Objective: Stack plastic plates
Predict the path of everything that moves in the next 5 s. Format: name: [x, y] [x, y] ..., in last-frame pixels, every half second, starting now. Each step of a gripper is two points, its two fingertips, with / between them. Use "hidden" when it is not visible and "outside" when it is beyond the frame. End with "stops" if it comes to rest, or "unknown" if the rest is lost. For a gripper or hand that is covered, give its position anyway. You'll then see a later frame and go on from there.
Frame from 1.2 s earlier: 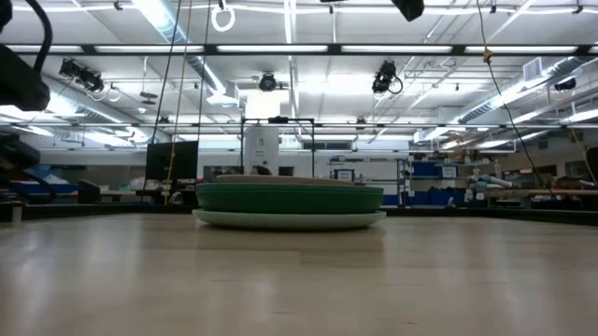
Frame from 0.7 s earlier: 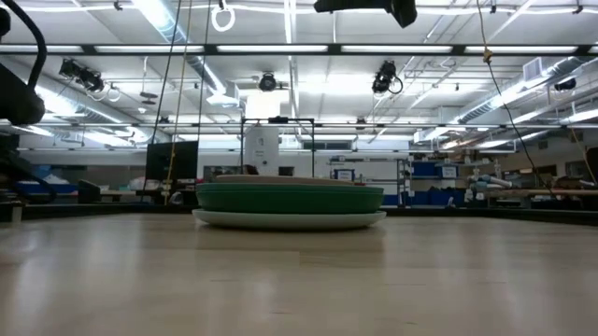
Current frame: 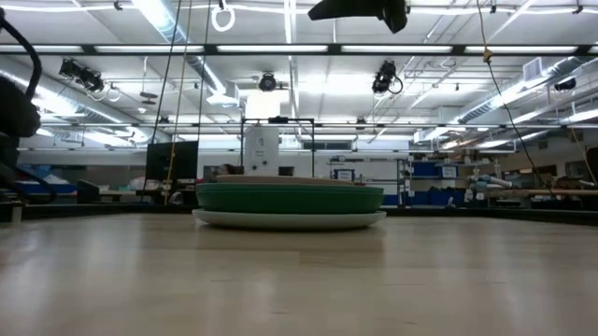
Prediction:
translucent green plastic plate: hidden hidden [101, 51] [215, 117] [283, 162] [281, 171] [279, 178] hidden hidden hidden hidden
robot's left gripper: outside outside outside [225, 125]/[225, 125] [246, 168]/[246, 168] [241, 170]/[242, 170] [236, 168]/[247, 161] [219, 65]/[226, 44] [180, 59]/[178, 50] [163, 42]/[161, 39] [154, 53]/[154, 52]
robot's right gripper: outside/[309, 17] outside/[309, 16] outside/[324, 18] [342, 23]/[362, 49] [346, 24]/[364, 47] [344, 27]/[363, 50] [341, 29]/[359, 54] [269, 33]/[277, 46] [343, 37]/[345, 43] [404, 51]/[404, 52] [443, 63]/[443, 64]

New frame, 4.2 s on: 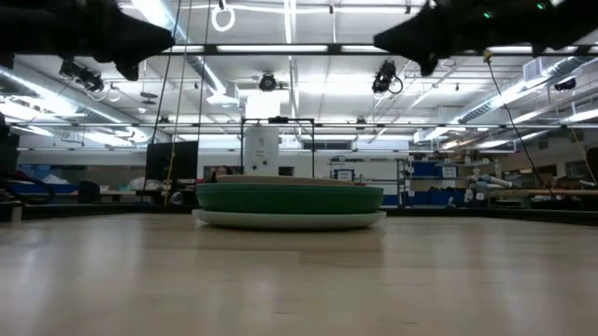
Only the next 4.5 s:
robot's left gripper: [175, 42]/[172, 36] [156, 46]/[155, 44] [152, 47]/[152, 46] [153, 62]/[152, 62] [158, 73]/[157, 73] [153, 74]/[152, 74] stops
robot's right gripper: [373, 37]/[372, 40] [417, 64]/[417, 64] [457, 73]/[457, 74] [462, 85]/[462, 85] [473, 80]/[473, 80] stops

